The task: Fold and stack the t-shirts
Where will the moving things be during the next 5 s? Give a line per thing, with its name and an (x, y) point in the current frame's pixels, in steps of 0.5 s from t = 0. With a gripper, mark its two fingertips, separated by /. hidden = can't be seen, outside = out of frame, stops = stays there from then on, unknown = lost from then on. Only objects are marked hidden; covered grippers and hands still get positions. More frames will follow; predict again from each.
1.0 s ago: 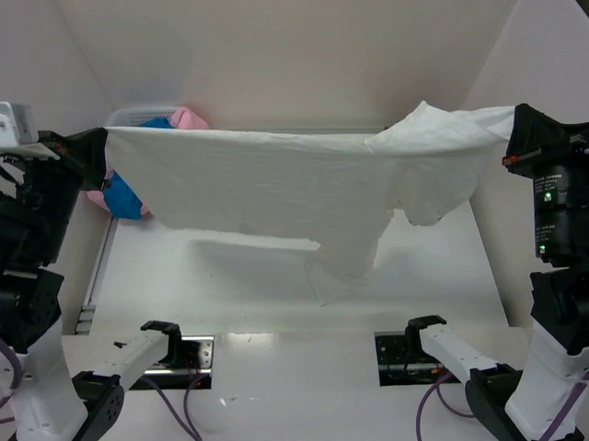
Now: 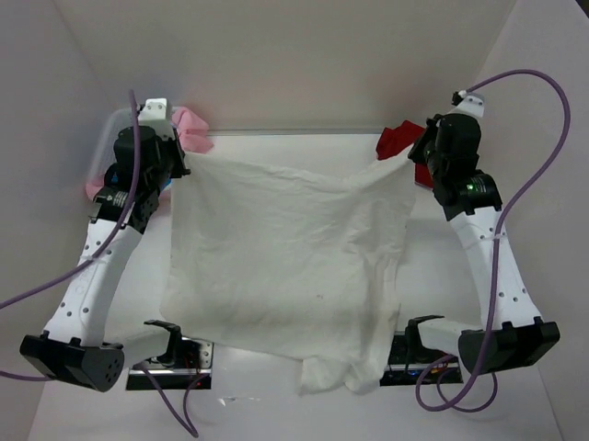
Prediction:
white t-shirt: (291, 262) (298, 239) (291, 222) (290, 220) (289, 232) (287, 241) stops
robot's left gripper: (181, 151)/(181, 151) (203, 160)/(203, 160) (199, 125)/(199, 125) (197, 133)/(197, 133) (196, 156)/(196, 156) (194, 167)/(194, 167) (190, 178)/(190, 178) (185, 193)/(195, 191) (198, 171)/(212, 168) (207, 176)/(216, 174) (190, 185)/(207, 182)
robot's right gripper: (418, 140)/(418, 140) (395, 142)/(395, 142) (390, 110)/(390, 110) (384, 114)/(384, 114) (368, 153)/(368, 153) (351, 201)/(351, 201) (359, 211)/(359, 211) (361, 225)/(361, 225) (354, 216)/(374, 227) (351, 204)/(364, 210) (350, 202)/(363, 208)

